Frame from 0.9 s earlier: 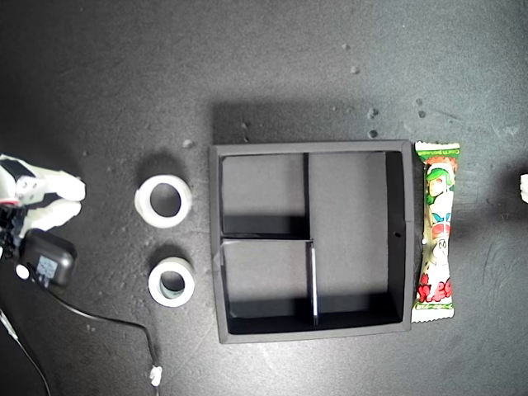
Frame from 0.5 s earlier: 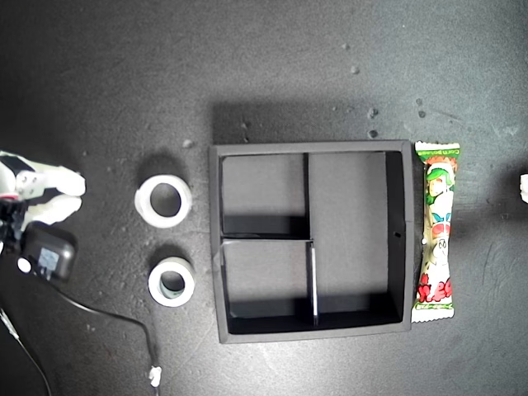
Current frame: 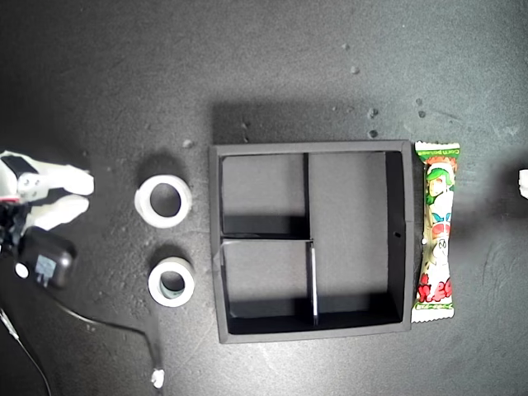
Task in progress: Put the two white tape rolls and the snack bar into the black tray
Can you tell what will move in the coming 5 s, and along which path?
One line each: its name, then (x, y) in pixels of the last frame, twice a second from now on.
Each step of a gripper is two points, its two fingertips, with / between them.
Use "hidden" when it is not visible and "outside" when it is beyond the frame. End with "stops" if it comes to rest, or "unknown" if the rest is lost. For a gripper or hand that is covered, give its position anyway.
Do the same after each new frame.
white tape roll: (163, 201) (163, 201) (163, 201) (163, 199) (153, 192) (193, 202) (233, 209) (263, 204) (272, 198) (272, 198) (268, 196)
snack bar in colorful wrapper: (436, 232) (436, 232) (436, 232) (436, 232) (436, 232) (436, 232) (436, 232) (436, 232) (436, 232) (462, 221) (446, 235)
robot's left gripper: (83, 197)/(84, 193) (131, 225)/(138, 211) (141, 219)/(157, 201) (152, 218)/(163, 207) (145, 207)/(147, 205) (181, 210)/(182, 209) (229, 235)/(231, 234) (247, 220)/(250, 218) (246, 218)/(265, 203) (179, 268)/(192, 257) (155, 317)/(169, 307)
robot's right gripper: (525, 192)/(525, 192) (504, 196)/(504, 196) (488, 194)/(489, 189) (486, 206)/(487, 192) (493, 216)/(494, 190) (510, 177)/(515, 145) outside (481, 240)/(449, 222) (461, 251)/(430, 236) (459, 232)/(457, 230) (450, 242)/(448, 241)

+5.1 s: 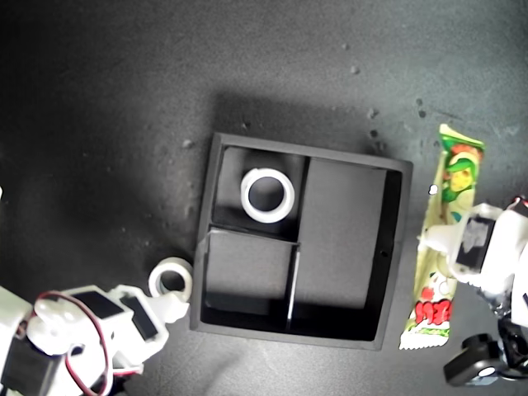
white tape roll: (172, 282) (172, 282) (169, 283) (160, 287) (188, 316) (223, 320) (235, 326) (240, 295) (246, 264) stops
snack bar in colorful wrapper: (443, 238) (374, 233) (334, 224) (326, 226) (326, 230) stops
robot's left gripper: (156, 321)/(170, 311) (163, 324)/(176, 314) (159, 308)/(171, 297) (153, 294)/(156, 292) (179, 323)/(182, 321) (209, 326)/(212, 325) (219, 337)/(225, 333) (194, 324)/(204, 318) (95, 231)/(95, 231) (94, 222)/(94, 222) (92, 217)/(92, 217)
robot's right gripper: (433, 246)/(430, 245) (339, 235)/(337, 235) (335, 233)/(332, 232) (357, 232)/(328, 224) (415, 210)/(415, 210) (425, 187)/(425, 186) (425, 187)/(425, 187) (439, 189)/(439, 189) outside outside (523, 198)/(523, 198)

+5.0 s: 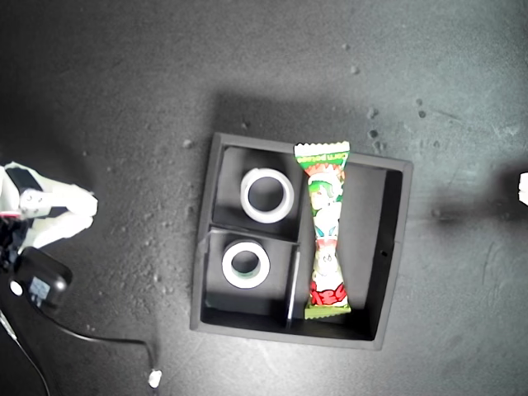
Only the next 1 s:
robot's left gripper: (92, 217)/(92, 217) (76, 207)/(76, 207) (69, 206)/(70, 205)

